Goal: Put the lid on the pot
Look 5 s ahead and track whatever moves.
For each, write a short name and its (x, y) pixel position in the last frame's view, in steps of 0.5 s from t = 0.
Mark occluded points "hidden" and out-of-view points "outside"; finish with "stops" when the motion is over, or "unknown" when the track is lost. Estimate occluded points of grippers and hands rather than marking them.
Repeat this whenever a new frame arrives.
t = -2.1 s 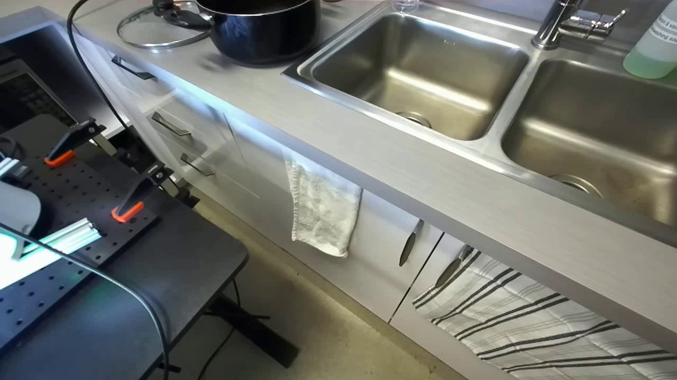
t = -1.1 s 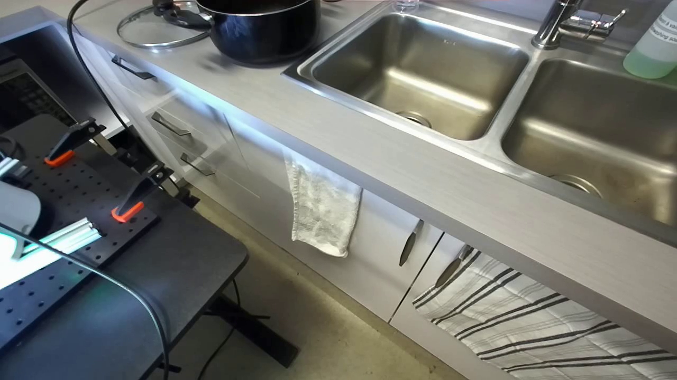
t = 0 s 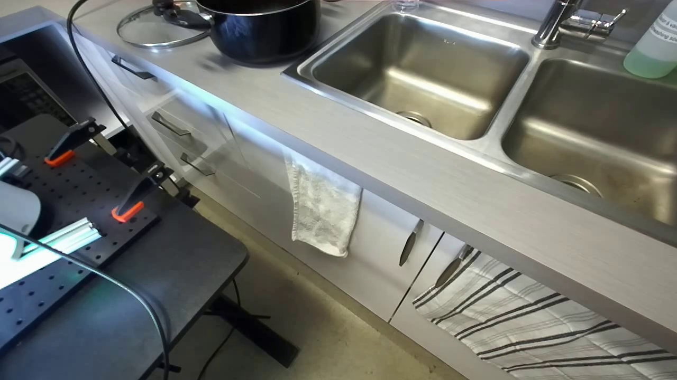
glass pot lid with black knob: (164, 25) (164, 25) (163, 25) (162, 24) (155, 20) (151, 17) hidden hidden hidden hidden hidden

